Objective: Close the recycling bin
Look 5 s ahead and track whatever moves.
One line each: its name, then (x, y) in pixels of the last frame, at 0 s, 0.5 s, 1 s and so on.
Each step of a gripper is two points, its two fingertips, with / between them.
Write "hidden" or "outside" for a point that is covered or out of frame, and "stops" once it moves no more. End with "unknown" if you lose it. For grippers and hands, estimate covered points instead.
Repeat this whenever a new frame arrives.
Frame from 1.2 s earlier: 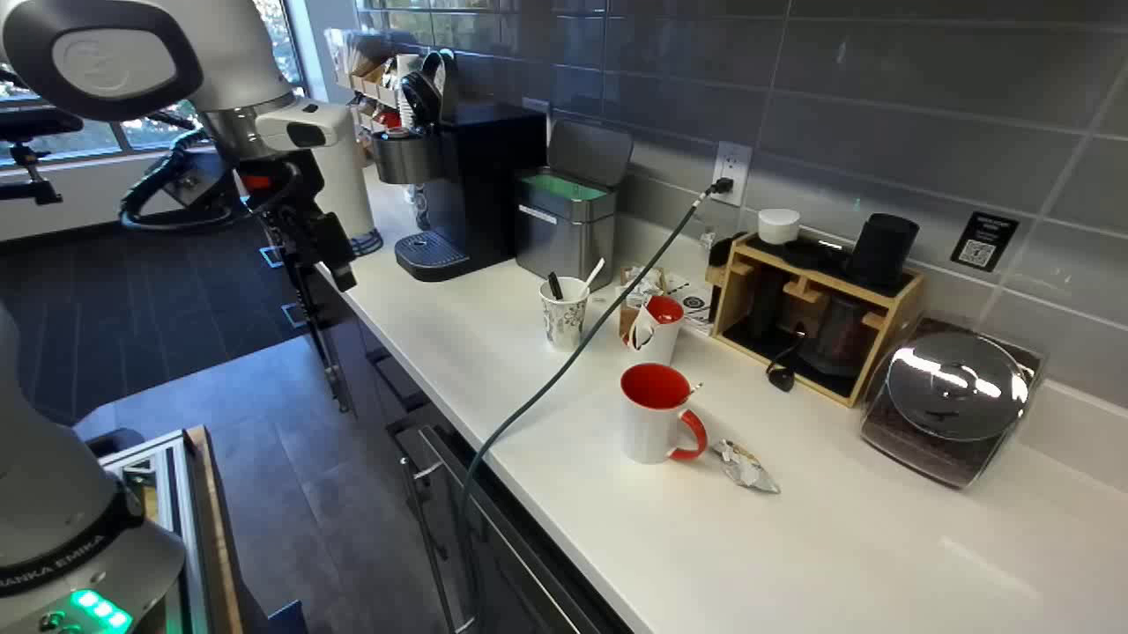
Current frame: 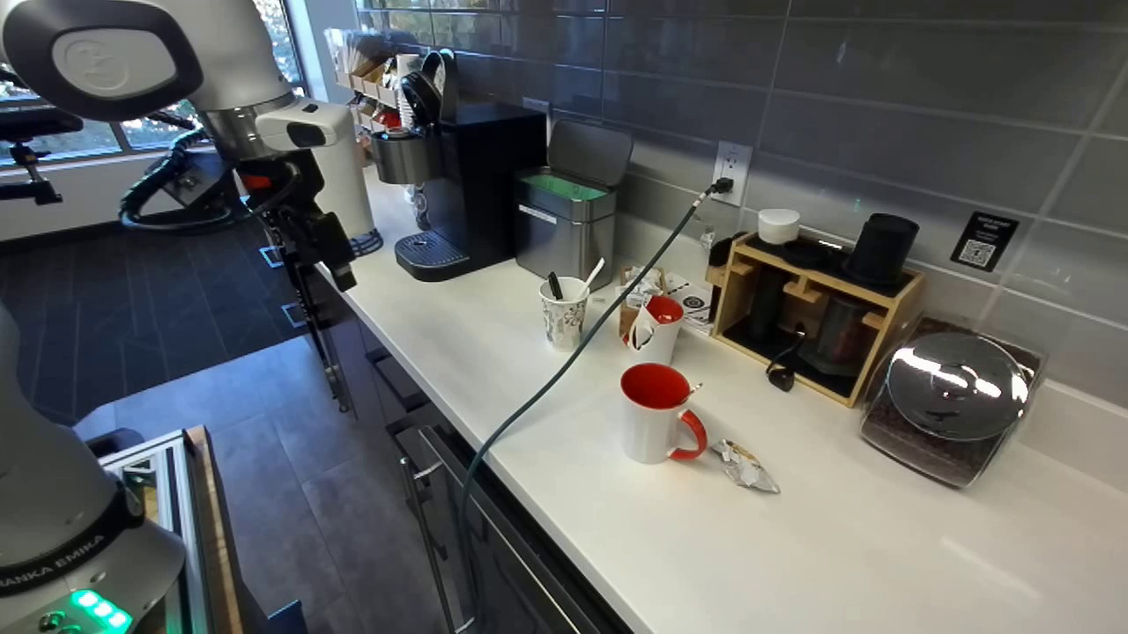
gripper: (351, 289)/(318, 267) (422, 216)/(377, 204) (500, 152)/(443, 147) (520, 157)/(464, 151) (535, 143)/(484, 138) (558, 125)/(507, 120) (572, 178)/(525, 168) (576, 172)/(530, 165) (597, 161)/(550, 161) (604, 162)/(559, 164) (608, 156)/(563, 160)

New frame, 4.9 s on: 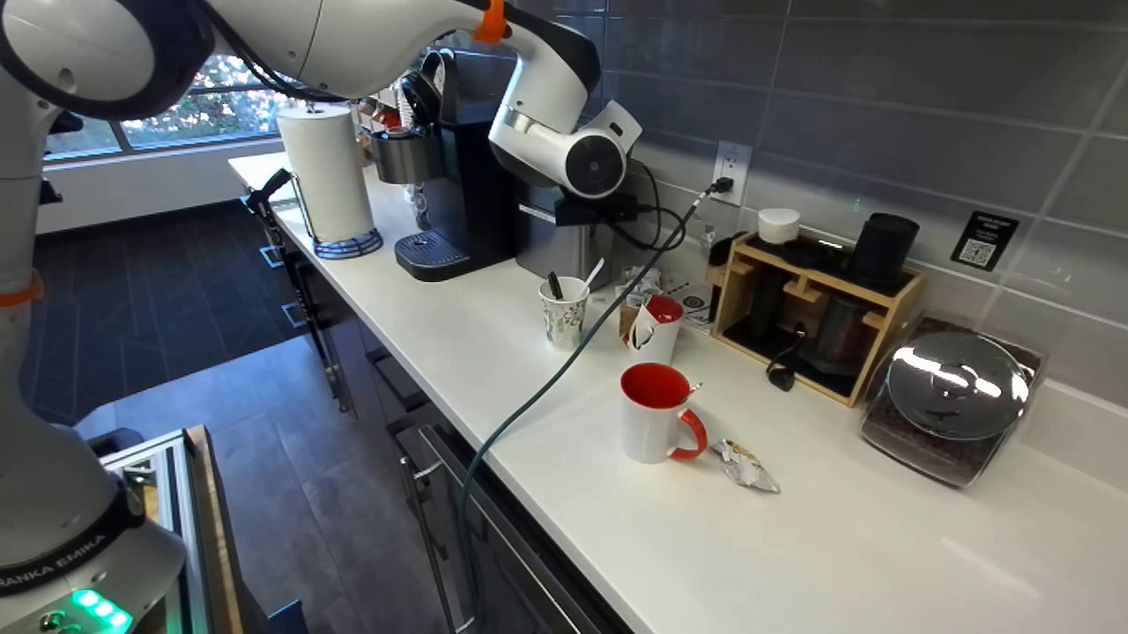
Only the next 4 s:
grey bin lid: hidden hidden (589, 151) (583, 155) (577, 159) (568, 176) stops
gripper: (606, 158)/(561, 161) (618, 151)/(574, 155) (634, 152)/(592, 156) (634, 162)/(593, 165) (628, 165)/(587, 166) (607, 168)/(567, 165) (604, 167)/(563, 162) (650, 142)/(604, 134) (641, 160)/(595, 143)

